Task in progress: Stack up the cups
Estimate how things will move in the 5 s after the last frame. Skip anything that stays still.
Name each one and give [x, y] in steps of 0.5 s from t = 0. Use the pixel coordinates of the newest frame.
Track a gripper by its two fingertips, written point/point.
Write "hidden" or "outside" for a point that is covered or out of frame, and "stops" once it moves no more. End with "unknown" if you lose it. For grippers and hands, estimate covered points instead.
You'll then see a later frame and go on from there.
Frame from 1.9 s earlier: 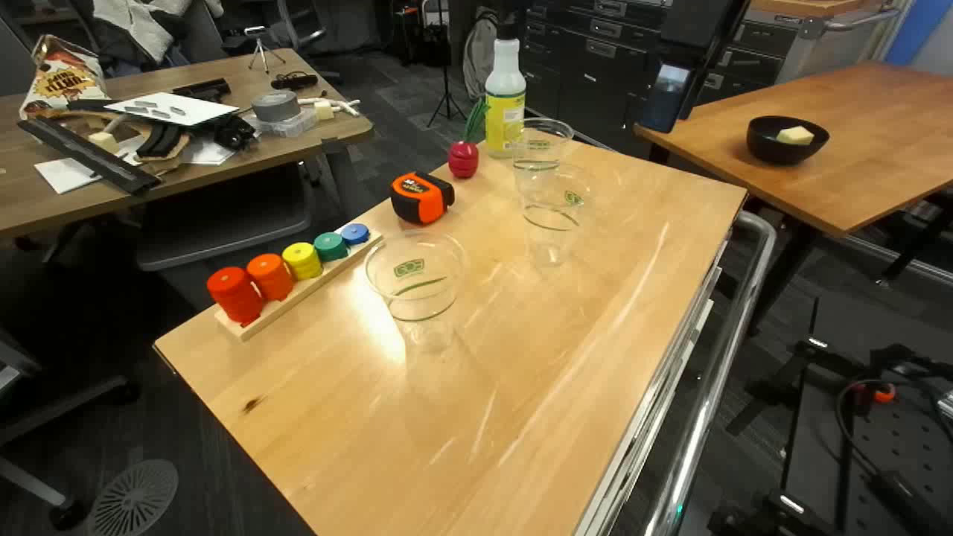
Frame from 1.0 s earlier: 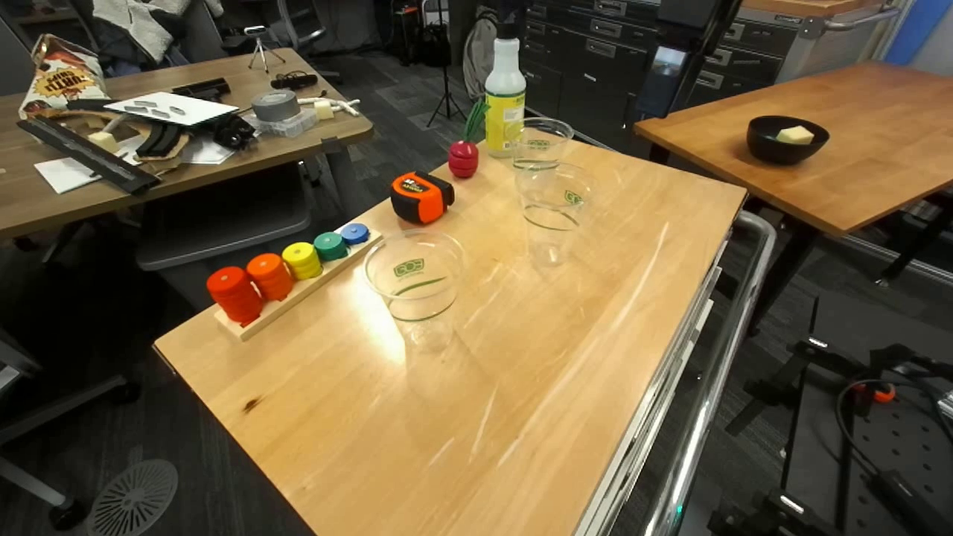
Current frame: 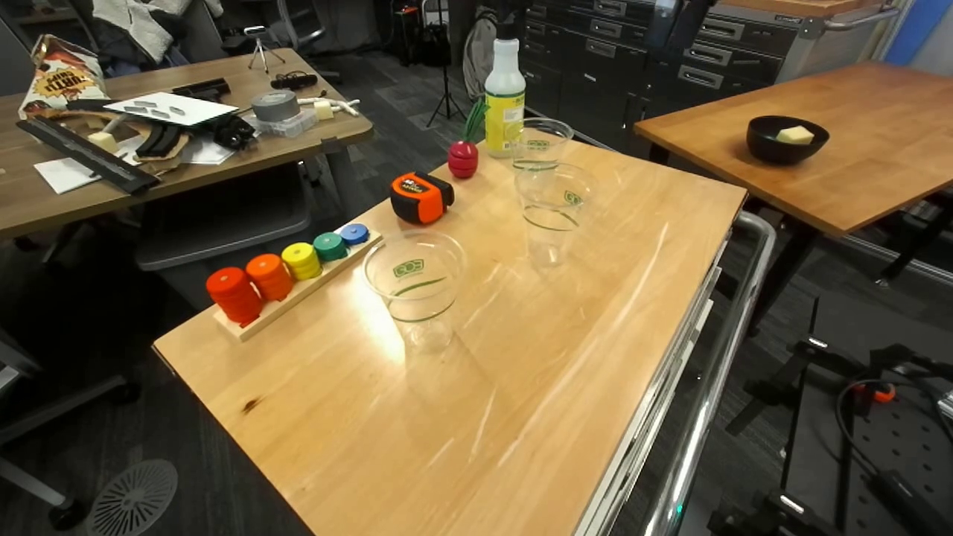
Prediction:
clear plastic cup with green stripe: [538, 162] [538, 162] [538, 162] [538, 162] [532, 159] [521, 130] [533, 112] [566, 117] [594, 124] [590, 141] [585, 143]
gripper: [677, 51]/[653, 55] [611, 99]/[580, 111] [581, 105]/[546, 122] [570, 126]/[543, 140] [552, 137]/[544, 140] [545, 124]/[543, 124] [550, 44]/[547, 42] [581, 33]/[578, 31] [623, 98]/[621, 98] [617, 118]/[615, 118] [607, 115]/[605, 115]

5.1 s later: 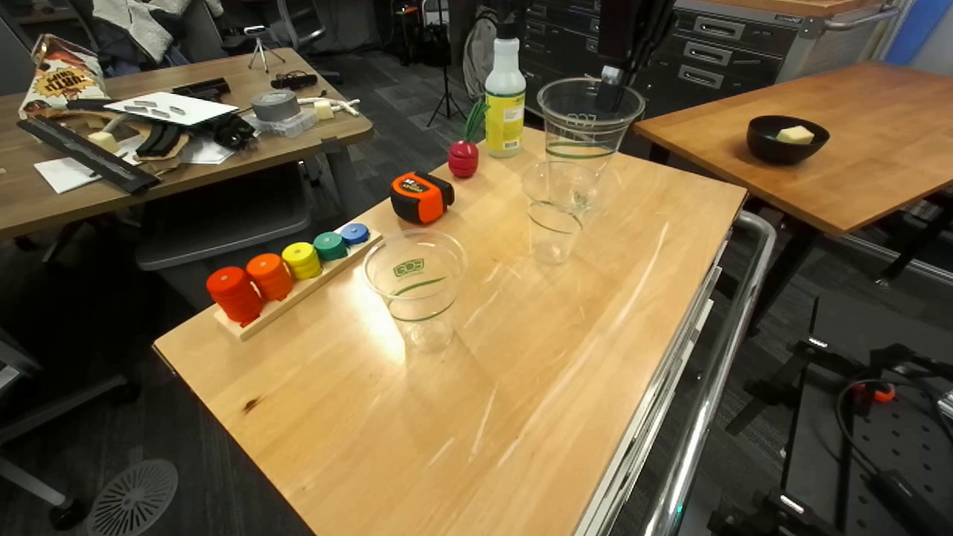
clear plastic cup with green stripe: [584, 143] [578, 181] [563, 202] [552, 203] [551, 203] [550, 203] [544, 204] [517, 163] [440, 103] [407, 123] [423, 178]
clear plastic cup with green stripe: [557, 211] [564, 213] [559, 213] [550, 209] [549, 208] [549, 209] [542, 210] [516, 170] [440, 111] [407, 132] [423, 185]
gripper: [606, 117]/[604, 117] [600, 156]/[597, 156] [595, 135]/[576, 139] [615, 130]/[589, 145] [607, 164]/[583, 187] [588, 178]/[570, 193] [567, 192]/[565, 194] [544, 165]/[541, 166] [475, 84]/[472, 84] [437, 109]/[433, 110] [449, 163]/[447, 164]

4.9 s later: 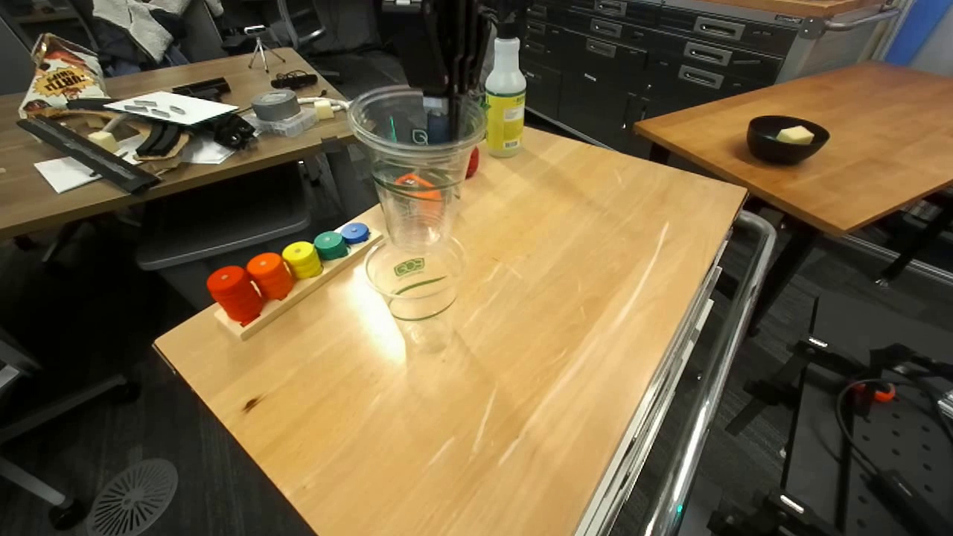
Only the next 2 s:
clear plastic cup with green stripe: [418, 165] [433, 212] [429, 272] stops
clear plastic cup with green stripe: [418, 173] [433, 220] [430, 278] stops
gripper: [446, 148]/[444, 149] [457, 191]/[455, 192] [460, 195]/[449, 205] [450, 135]/[419, 155] [511, 42]/[484, 63]

